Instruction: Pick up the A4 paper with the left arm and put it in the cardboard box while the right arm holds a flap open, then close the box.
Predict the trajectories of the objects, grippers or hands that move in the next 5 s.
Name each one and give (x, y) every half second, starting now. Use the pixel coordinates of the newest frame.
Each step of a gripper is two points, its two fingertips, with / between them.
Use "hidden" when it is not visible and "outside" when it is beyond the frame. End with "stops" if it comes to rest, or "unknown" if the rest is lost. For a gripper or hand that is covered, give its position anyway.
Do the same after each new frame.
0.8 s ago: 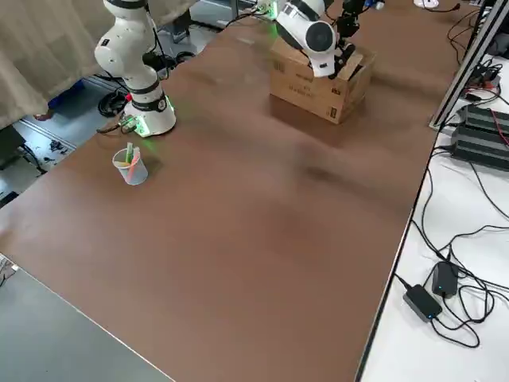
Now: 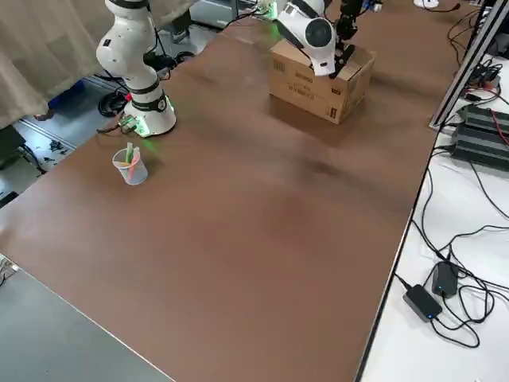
robot's left gripper: (341, 49)/(341, 48) (340, 50)/(340, 50) (343, 49)/(342, 49) (359, 44)/(351, 40) (391, 5)/(376, 1) outside outside outside outside outside outside
robot's right gripper: (323, 58)/(323, 58) (323, 58)/(323, 58) (324, 59)/(324, 59) (325, 58)/(325, 58) (324, 59)/(326, 55) (324, 54)/(328, 50) (323, 48)/(327, 42) (318, 59)/(328, 45) (310, 77)/(325, 56) (300, 86)/(317, 67) (292, 83)/(311, 64)

